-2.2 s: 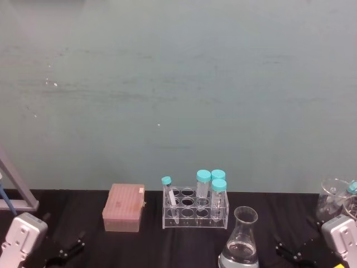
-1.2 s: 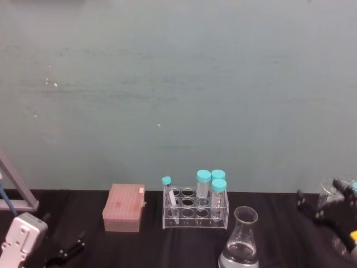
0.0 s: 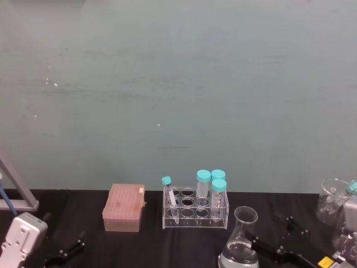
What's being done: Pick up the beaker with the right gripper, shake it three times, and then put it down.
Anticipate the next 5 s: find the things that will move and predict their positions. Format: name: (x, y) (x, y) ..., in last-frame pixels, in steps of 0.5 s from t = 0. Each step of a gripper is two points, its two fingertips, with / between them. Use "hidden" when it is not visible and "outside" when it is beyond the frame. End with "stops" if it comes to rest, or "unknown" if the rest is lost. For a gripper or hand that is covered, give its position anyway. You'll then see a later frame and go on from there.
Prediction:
clear conical flask with liquid: (240, 245) (240, 245) (240, 245) (240, 245) (240, 245) (241, 244) (241, 244) (241, 244) (240, 240) (237, 235) (234, 229)
robot's right gripper: (248, 233)/(273, 217) (237, 236)/(262, 219) (233, 232)/(259, 215) (229, 230)/(256, 214) (228, 230)/(254, 214) (229, 228)/(251, 215) (235, 225)/(246, 218) (235, 225)/(247, 218) (234, 221)/(246, 214) (238, 211)/(250, 205) (249, 197)/(255, 203)

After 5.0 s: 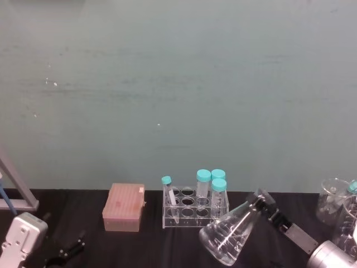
clear conical flask with liquid: (234, 229) (239, 225) (255, 219) (279, 202) (268, 210) (256, 226) (254, 230) (254, 231) (254, 232) (254, 232) (249, 230)
robot's right gripper: (249, 197)/(255, 203) (253, 197)/(258, 204) (247, 198)/(259, 187) (258, 200)/(266, 186) (254, 199)/(265, 186) (244, 205)/(256, 196) (246, 211)/(258, 203) (246, 211)/(258, 203) (246, 210)/(258, 202) (246, 210)/(258, 202) (244, 200)/(256, 197)

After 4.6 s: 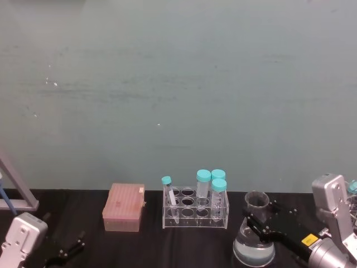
clear conical flask with liquid: (254, 232) (248, 229) (242, 226) (269, 211) (297, 197) (280, 217) (262, 234) (260, 237) (254, 234) (246, 229) (249, 228)
robot's right gripper: (246, 210)/(258, 202) (246, 195)/(257, 193) (256, 193)/(263, 200) (262, 200)/(274, 189) (281, 195)/(289, 180) (266, 197)/(279, 186) (253, 214)/(265, 207) (252, 216)/(264, 208) (252, 215)/(264, 208) (258, 195)/(263, 200) (258, 196)/(263, 202)

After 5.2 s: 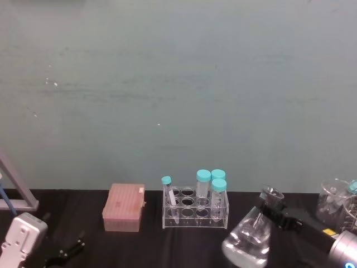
clear conical flask with liquid: (253, 231) (286, 219) (279, 221) (272, 225) (264, 230) (260, 230) (256, 230) (252, 231) (250, 235) (249, 238) (246, 239)
robot's right gripper: (256, 202)/(266, 201) (268, 211)/(278, 197) (269, 209)/(278, 195) (263, 200)/(274, 194) (260, 205)/(272, 198) (261, 204)/(272, 198) (257, 203)/(268, 197) (246, 207)/(258, 200) (243, 213)/(254, 206) (241, 217)/(252, 210) (238, 217)/(249, 210)

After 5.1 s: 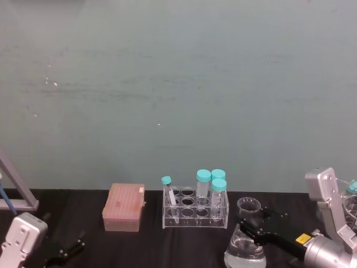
robot's right gripper: (238, 217)/(249, 210) (234, 220)/(245, 213) (232, 221)/(244, 214) (231, 221)/(243, 213) (231, 220)/(242, 213) (232, 222)/(243, 214) (231, 222)/(242, 214) (231, 222)/(242, 215) (231, 223)/(242, 215) (231, 223)/(242, 215) (226, 227)/(247, 213)

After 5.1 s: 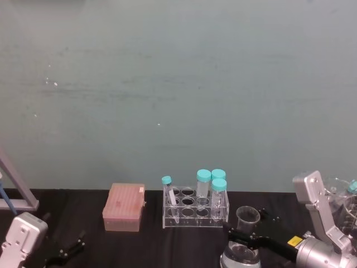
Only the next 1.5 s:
robot's right gripper: (225, 227)/(248, 212) (225, 224)/(250, 207) (243, 191)/(270, 179) (280, 204)/(312, 195)

